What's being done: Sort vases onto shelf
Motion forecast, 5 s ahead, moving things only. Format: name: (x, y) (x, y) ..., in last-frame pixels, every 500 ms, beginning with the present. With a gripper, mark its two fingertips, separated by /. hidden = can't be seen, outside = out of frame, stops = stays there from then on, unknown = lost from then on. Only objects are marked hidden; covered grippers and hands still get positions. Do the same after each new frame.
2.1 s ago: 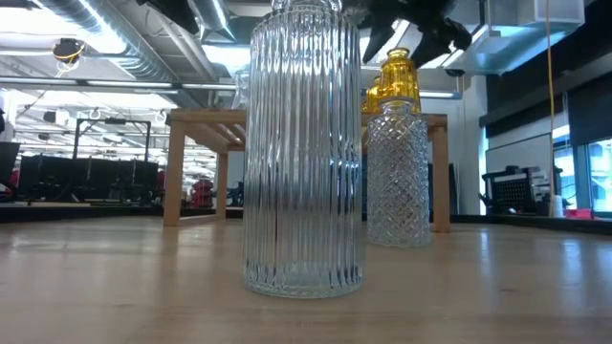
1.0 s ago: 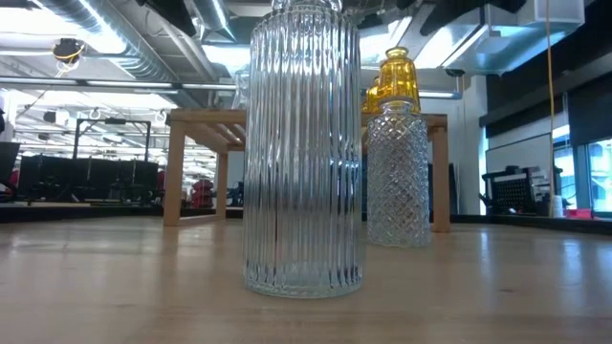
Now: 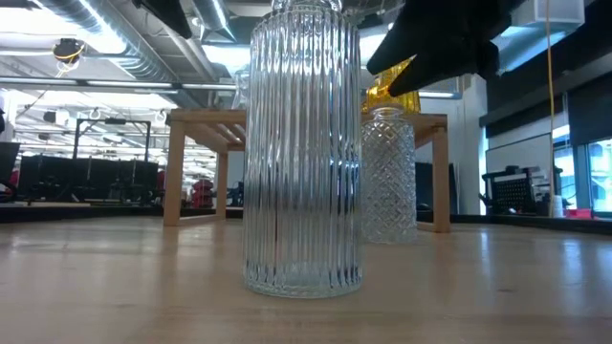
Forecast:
clear diamond-pattern vase: (388, 175) (384, 175) (368, 175) hidden hidden hidden hidden hidden hidden hidden hidden
robot's left gripper: (191, 37)/(191, 37) (191, 37)/(191, 37) (190, 37)/(190, 37) (189, 38)/(189, 38) (158, 19)/(158, 19) (148, 15)/(148, 15) stops
robot's right gripper: (371, 64)/(388, 84) (361, 133)/(391, 144) (347, 152)/(366, 162) (314, 48)/(330, 65) outside/(284, 15) (256, 35)/(268, 43) (264, 66)/(276, 72) (269, 71)/(282, 79) (267, 77)/(280, 86) (259, 86)/(275, 96) (259, 75)/(279, 88)

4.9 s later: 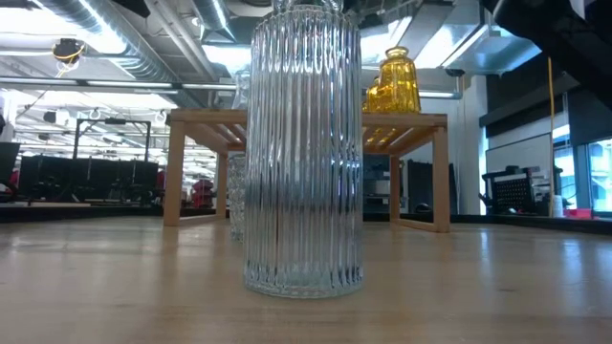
wooden shelf: (306, 169) (306, 169) (306, 169) (308, 169) (313, 170) (317, 170) stops
robot's left gripper: (152, 17)/(152, 17) (152, 17)/(152, 17) (168, 2)/(168, 2) (253, 53)/(253, 53) (280, 92)/(280, 92) (282, 87)/(282, 87) (284, 67)/(284, 67) (287, 93)/(287, 93) (285, 95)/(285, 95) (288, 114)/(288, 114) (288, 109)/(288, 109)
robot's right gripper: (260, 84)/(279, 95) (263, 59)/(283, 72) (289, 13)/(308, 30) (317, 2)/(327, 12) outside/(344, 2) outside/(352, 2) outside/(354, 5) (352, 1)/(356, 7) stops

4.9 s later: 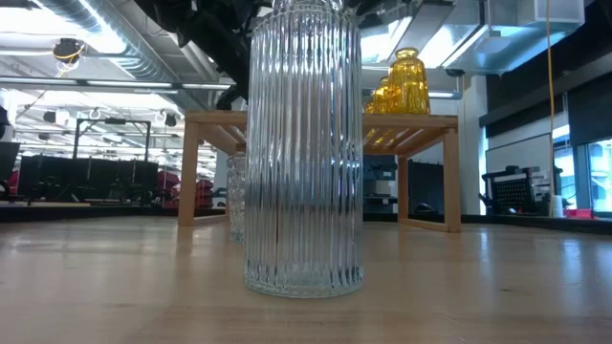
robot's left gripper: (288, 109)/(288, 109) (287, 102)/(287, 102) (280, 104)/(280, 104) (282, 103)/(282, 103) (282, 109)/(282, 109) (281, 108)/(281, 108) (281, 103)/(281, 103) (276, 70)/(276, 70) (287, 76)/(287, 76) (299, 86)/(299, 86) (298, 87)/(298, 87)
robot's right gripper: (354, 3)/(358, 9) (354, 3)/(359, 9) (354, 3)/(359, 9) (353, 9)/(358, 14) (352, 12)/(357, 17) (352, 11)/(357, 17) (346, 5)/(350, 11) (345, 22)/(347, 28) (359, 60)/(359, 60) (354, 79)/(354, 79) (347, 89)/(347, 89)

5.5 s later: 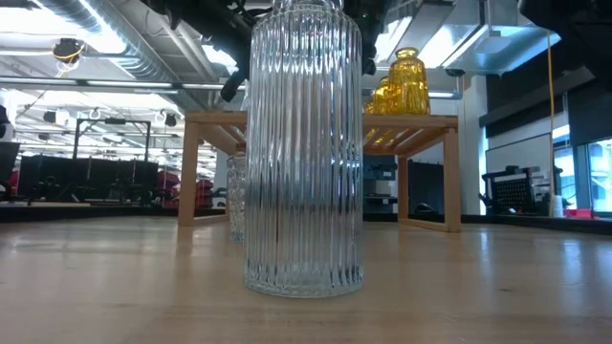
robot's left gripper: (298, 87)/(298, 87) (296, 89)/(296, 89) (296, 89)/(296, 89) (297, 88)/(297, 88) (297, 88)/(297, 88) (297, 88)/(297, 88) (296, 88)/(296, 88) (238, 50)/(238, 50) outside outside outside
robot's right gripper: (340, 90)/(340, 90) (339, 68)/(339, 68) (322, 66)/(322, 66) (318, 80)/(318, 80) (320, 90)/(320, 90) (325, 93)/(325, 93) (327, 79)/(327, 79) (353, 5)/(353, 5) outside outside outside

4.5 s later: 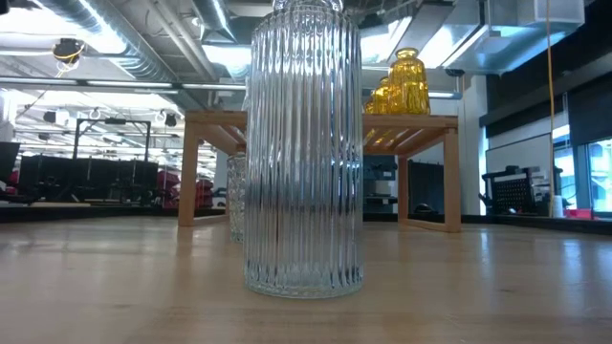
small clear rounded vase: hidden hidden hidden hidden (65, 59) (239, 83) (249, 91) (250, 91) (254, 92) stops
robot's left gripper: outside outside outside outside (86, 13)/(86, 10) (237, 63)/(238, 62) (242, 86)/(243, 84) (241, 84)/(243, 83) (246, 77)/(248, 75) (246, 63)/(248, 61) outside

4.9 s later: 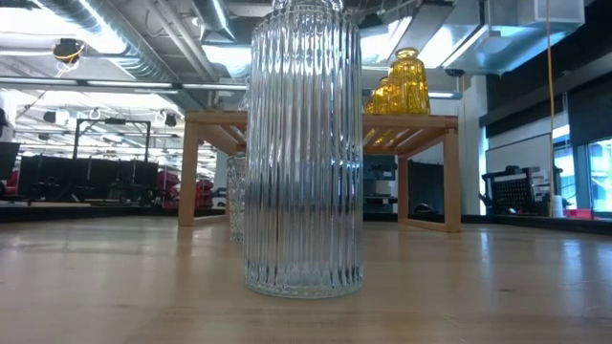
clear square-textured vase: (251, 190) (251, 190) (251, 190) (251, 190) (249, 190) (234, 176) (222, 119) hidden hidden hidden hidden
robot's left gripper: (212, 0)/outside (121, 39)/(123, 34) (95, 73)/(94, 67) (63, 67)/(61, 59) (54, 60)/(53, 57) (56, 61)/(55, 59) (60, 63)/(59, 62) (66, 65)/(66, 64) (66, 65)/(66, 64) (67, 66)/(67, 65) (71, 69)/(71, 68)
robot's right gripper: outside outside outside (234, 64)/(247, 97) (250, 128)/(263, 147) (231, 135)/(241, 148) (217, 43)/(227, 61) (257, 18)/(265, 30) (279, 55)/(287, 63) (264, 45)/(277, 55) (282, 16)/(283, 17)

